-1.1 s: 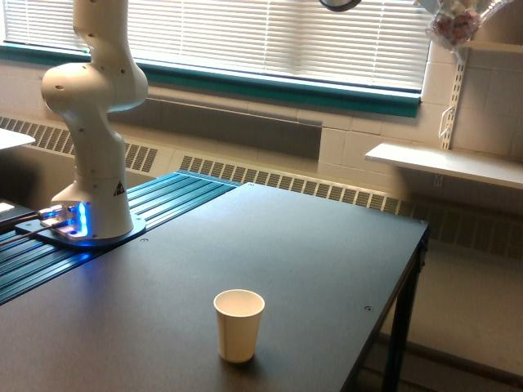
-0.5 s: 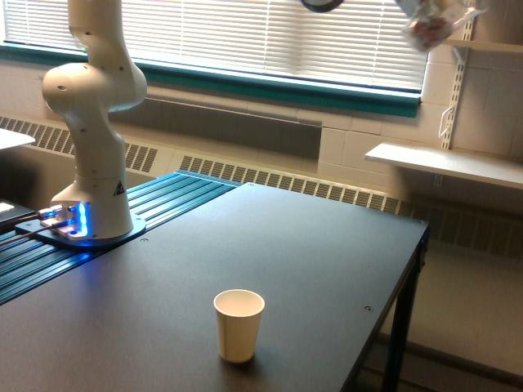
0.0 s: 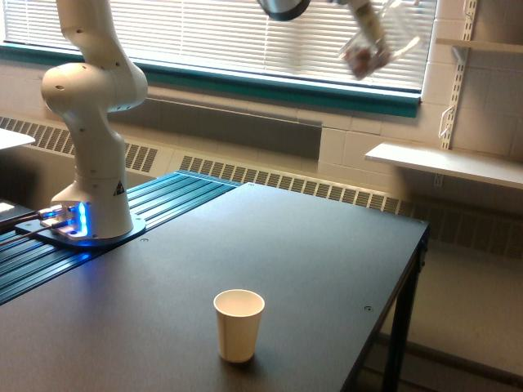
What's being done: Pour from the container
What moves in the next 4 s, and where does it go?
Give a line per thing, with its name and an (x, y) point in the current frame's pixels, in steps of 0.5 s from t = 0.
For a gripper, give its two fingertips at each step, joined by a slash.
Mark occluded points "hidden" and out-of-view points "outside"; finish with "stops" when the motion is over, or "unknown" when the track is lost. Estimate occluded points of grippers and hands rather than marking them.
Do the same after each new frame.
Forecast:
clear plastic cup: (378, 42) (311, 116) (229, 154) (210, 203) (212, 225) (229, 235) (232, 239) (230, 241) (226, 243)
pile of wrapped candies: (365, 60) (293, 128) (212, 160) (194, 203) (200, 228) (217, 235) (229, 252) hidden hidden
red wrapped candy: (368, 61) (297, 131) (217, 163) (199, 206) (206, 233) (225, 247) (238, 265) (271, 293) (317, 328)
gripper: (383, 38)/(383, 39) (314, 109)/(316, 110) (227, 149)/(232, 150) (206, 192)/(210, 194) (208, 217)/(212, 218) (225, 229)/(229, 230) (227, 232)/(231, 233) (228, 231)/(232, 231) (221, 232)/(225, 232)

